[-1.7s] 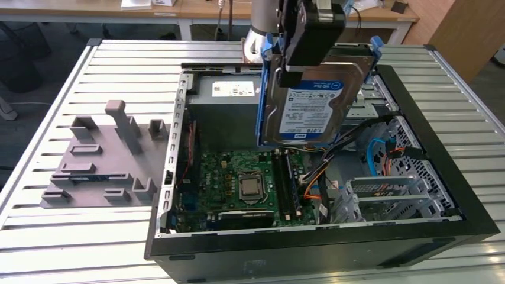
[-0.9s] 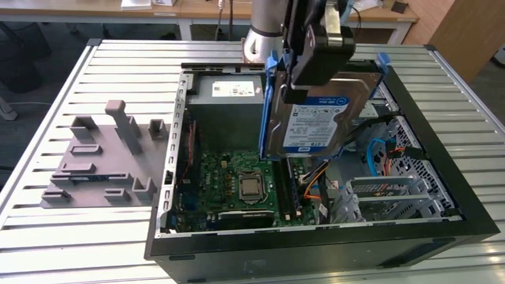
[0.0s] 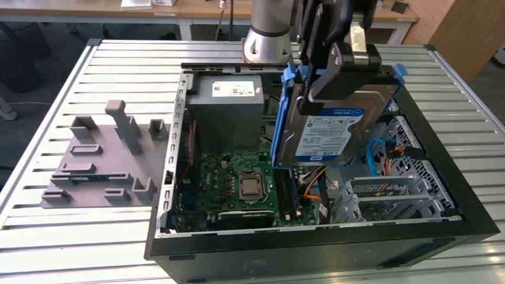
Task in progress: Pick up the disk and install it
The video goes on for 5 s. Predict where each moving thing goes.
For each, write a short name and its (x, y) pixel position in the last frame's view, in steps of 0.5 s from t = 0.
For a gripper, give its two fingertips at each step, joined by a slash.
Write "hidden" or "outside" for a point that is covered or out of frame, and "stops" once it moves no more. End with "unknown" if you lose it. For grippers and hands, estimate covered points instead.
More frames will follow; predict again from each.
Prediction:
hard drive in blue caddy: (335, 122) (342, 125) (348, 128) (351, 131) (354, 135) (359, 138) (365, 140) (371, 141) (377, 142) (384, 142) (391, 142)
gripper: (302, 94)/(307, 112) (311, 96)/(316, 114) (314, 99)/(319, 117) (317, 104)/(322, 122) (320, 110)/(326, 129) (327, 113)/(333, 132) (333, 115)/(339, 134) (338, 117)/(345, 137) (345, 118)/(352, 137) (354, 118)/(362, 137) (362, 118)/(370, 137)

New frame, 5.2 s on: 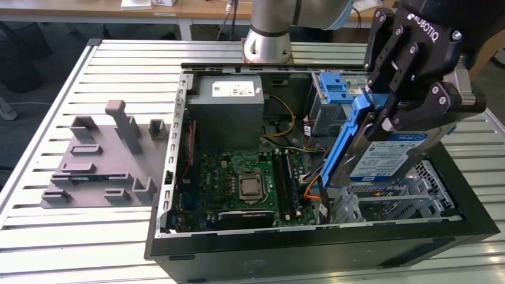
hard drive in blue caddy: (394, 142) (400, 142) (404, 142) (410, 143) (416, 143) (420, 144) (422, 144) (424, 144) (424, 146) stops
gripper: (364, 118)/(373, 137) (370, 118)/(378, 137) (375, 118)/(384, 137) (381, 119)/(390, 138) (388, 120)/(397, 138) (393, 120)/(403, 139) (394, 121)/(404, 140) (396, 122)/(406, 140) (399, 123)/(409, 141) stops

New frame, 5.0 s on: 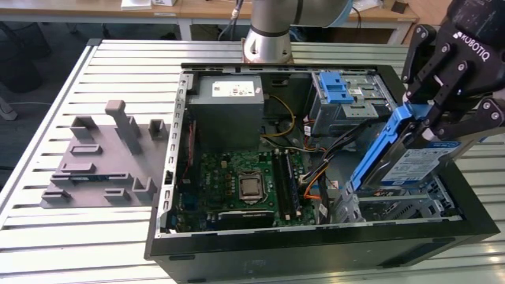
hard drive in blue caddy: (425, 149) (424, 152) (422, 154) (421, 157) (419, 158) (418, 160) (416, 162) (414, 164) (412, 166) (411, 167) (410, 169)
gripper: (399, 126)/(409, 145) (399, 129)/(409, 147) (399, 131)/(409, 150) (398, 133)/(407, 152) (397, 135)/(406, 153) (395, 137)/(405, 156) (394, 140)/(403, 158) (392, 142)/(400, 161) (390, 145)/(398, 163) (388, 147)/(397, 165) (387, 149)/(395, 166)

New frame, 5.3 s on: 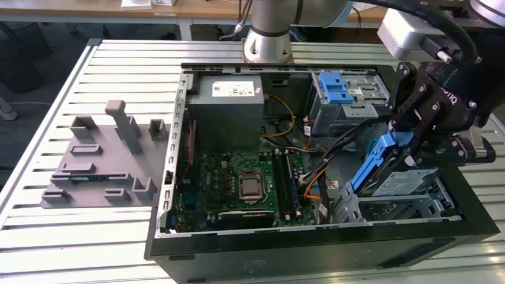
hard drive in blue caddy: (409, 170) (408, 172) (407, 173) (406, 174) (394, 188) (382, 202) stops
gripper: (386, 150)/(394, 168) (385, 151)/(393, 169) (384, 153)/(392, 170) (383, 154)/(391, 172) (381, 156)/(389, 174) (379, 156)/(389, 178) (378, 158)/(387, 179) (380, 167)/(382, 173) (380, 171)/(380, 172) stops

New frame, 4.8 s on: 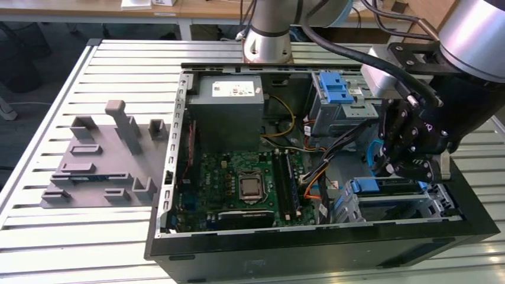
gripper: (378, 173)/(378, 173) (377, 174)/(377, 175) (380, 175)/(380, 175) (386, 175)/(386, 175) (391, 175)/(391, 175) (398, 174)/(398, 174) (405, 173)/(406, 173) (410, 172)/(410, 172) (410, 169)/(410, 170) (409, 165)/(410, 165) (409, 159)/(410, 160)

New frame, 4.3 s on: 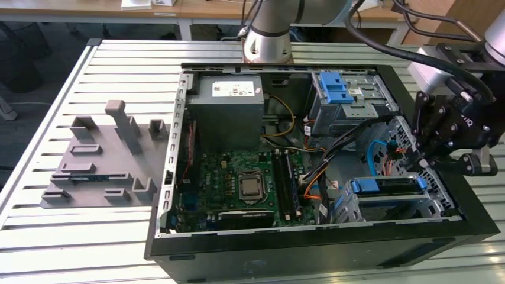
gripper: (410, 167)/(410, 168) (408, 161)/(409, 162) (411, 157)/(412, 157) (412, 155)/(412, 155) (411, 153)/(411, 153) (412, 151)/(412, 151) (413, 150)/(413, 150) (414, 151)/(415, 151) (412, 148)/(414, 153) (409, 146)/(413, 154) (408, 145)/(412, 153)

